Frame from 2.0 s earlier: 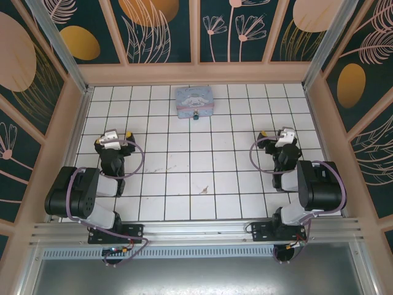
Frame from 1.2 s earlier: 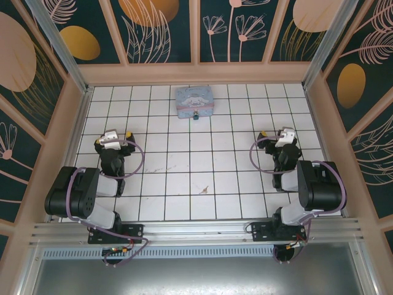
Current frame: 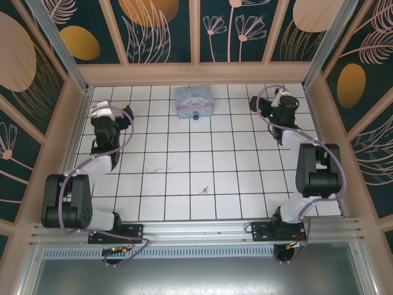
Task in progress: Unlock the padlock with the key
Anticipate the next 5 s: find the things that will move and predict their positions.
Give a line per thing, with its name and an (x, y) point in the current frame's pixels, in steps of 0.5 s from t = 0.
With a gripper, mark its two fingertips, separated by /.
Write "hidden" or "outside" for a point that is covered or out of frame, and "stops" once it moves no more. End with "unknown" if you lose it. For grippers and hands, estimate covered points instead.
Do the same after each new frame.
light blue cartoon tin box: (195, 102) (195, 102) (195, 102) (195, 102) (197, 107) (197, 127) (200, 141) (205, 144) stops
small teal padlock: (196, 116) (196, 116) (196, 116) (196, 116) (196, 122) (196, 143) (200, 157) (205, 160) (207, 160) (207, 160) hidden
robot's left gripper: (102, 113)/(124, 107) (129, 99)/(144, 90) (158, 93)/(171, 86) (170, 97)/(182, 89) (178, 100)/(190, 92) (179, 123)/(193, 116) (180, 140)/(195, 133) (185, 140)/(201, 135) (179, 129)/(196, 124) (163, 127)/(182, 122) (159, 139)/(177, 132)
robot's right gripper: (254, 99)/(271, 104) (222, 88)/(232, 96) (210, 89)/(218, 97) (208, 91)/(214, 97) (210, 99)/(215, 103) (211, 122)/(216, 126) (213, 135)/(219, 139) (211, 130)/(226, 138) (237, 119)/(252, 130) (215, 148)/(227, 153) (198, 180)/(208, 183)

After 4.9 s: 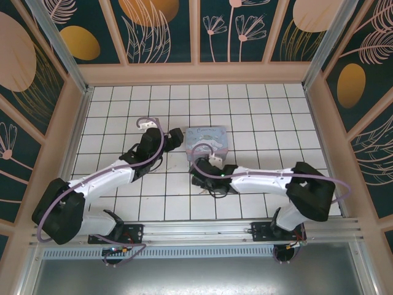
small metal keys on ring: (204, 191) hidden hidden hidden hidden hidden hidden hidden (201, 183) hidden hidden
robot's left gripper: (159, 138)/(177, 132) (155, 144)/(174, 136) (157, 144)/(175, 137) (157, 144)/(175, 137) (157, 145)/(175, 138) (162, 147)/(179, 140) (167, 150)/(183, 143) (176, 153)/(187, 143) (176, 151)/(186, 140) (174, 152)/(185, 141) (168, 151)/(181, 141)
robot's right gripper: (198, 177)/(209, 180) (201, 182)/(210, 186) (202, 186)/(210, 189) (203, 187)/(209, 189) (203, 187)/(203, 187) (204, 187)/(204, 187) (205, 185)/(205, 185) (204, 175)/(204, 175) (205, 177)/(205, 177) (202, 181)/(211, 184) (196, 184)/(206, 186)

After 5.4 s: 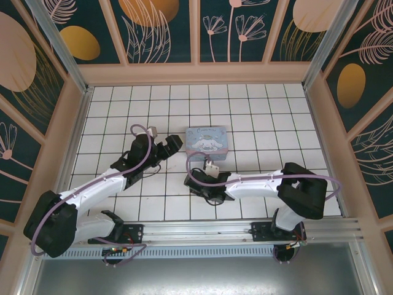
robot's left gripper: (166, 150)/(180, 140) (165, 149)/(179, 140) (165, 149)/(179, 139) (158, 144)/(172, 133) (158, 144)/(172, 133) (158, 144)/(172, 133) (156, 145)/(170, 134) (157, 149)/(170, 137) (161, 152)/(174, 141) (172, 150)/(180, 136) (174, 148)/(180, 133)
robot's right gripper: (196, 185)/(206, 188) (197, 186)/(207, 188) (188, 176)/(197, 178) (194, 184)/(203, 186) (196, 187)/(205, 188) (197, 188)/(202, 189) (198, 188)/(198, 188) (198, 186)/(198, 186) (200, 180)/(200, 180) (205, 164)/(205, 164) (204, 154)/(205, 155)

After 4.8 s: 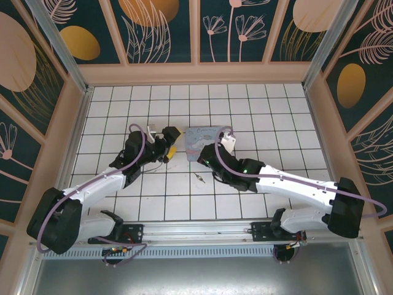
robot's left gripper: (176, 148)/(182, 133) (162, 147)/(170, 132) (156, 146)/(165, 132) (156, 147)/(165, 132) (157, 147)/(166, 133) (157, 147)/(166, 133) (157, 147)/(166, 133) (157, 147)/(166, 133) (158, 147)/(166, 133) (162, 148)/(169, 134) (180, 147)/(182, 131)
robot's right gripper: (206, 149)/(206, 149) (197, 171)/(206, 171) (198, 175)/(206, 173) (195, 175)/(203, 174) (193, 176)/(201, 174) (190, 177)/(199, 175) (187, 178)/(196, 175) (191, 174)/(191, 174) (197, 178)/(197, 178) (200, 165)/(200, 165) (208, 145)/(208, 145)

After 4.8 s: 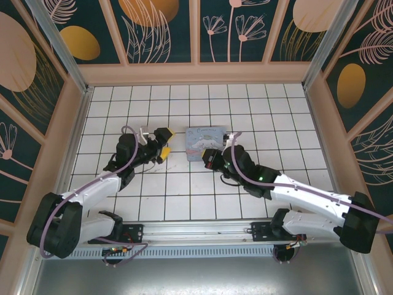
robot's left gripper: (170, 148)/(174, 134) (184, 142)/(183, 126) (193, 136)/(191, 126) (195, 132)/(194, 128) (196, 135)/(194, 127) (196, 139)/(195, 130) (197, 138)/(196, 132) (197, 135)/(196, 133) (197, 135)/(196, 134) (198, 137)/(198, 136) (200, 131)/(200, 131)
robot's right gripper: (205, 152)/(205, 152) (210, 141)/(210, 141) (205, 137)/(205, 137) (204, 137)/(204, 137) (204, 139)/(204, 139) (204, 139)/(204, 139) (202, 140)/(202, 140) (202, 139)/(202, 139) (202, 139)/(202, 139) (224, 141)/(224, 144) (217, 142)/(220, 144)

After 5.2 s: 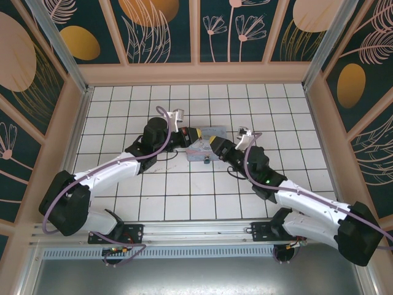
small metal keys on ring: (201, 140) (201, 139) (201, 137) (200, 136) (199, 135) (199, 135) (198, 135) (199, 135) (203, 134) (222, 131) (236, 131)
robot's left gripper: (200, 132)/(200, 132) (200, 134)/(200, 134) (199, 131)/(199, 131) (198, 131)/(198, 131) (198, 131)/(198, 131) (197, 130)/(197, 130) (197, 130)/(197, 130) (196, 131)/(196, 131) (192, 134)/(197, 128) (182, 137)/(194, 131) (176, 146)/(191, 141)
robot's right gripper: (212, 137)/(216, 139) (212, 137)/(215, 139) (206, 133)/(208, 136) (202, 132)/(204, 134) (200, 134)/(201, 135) (200, 134)/(201, 136) (199, 135)/(199, 136) (199, 136)/(199, 136) (201, 135)/(201, 135) (225, 129)/(225, 129) (239, 129)/(239, 129)

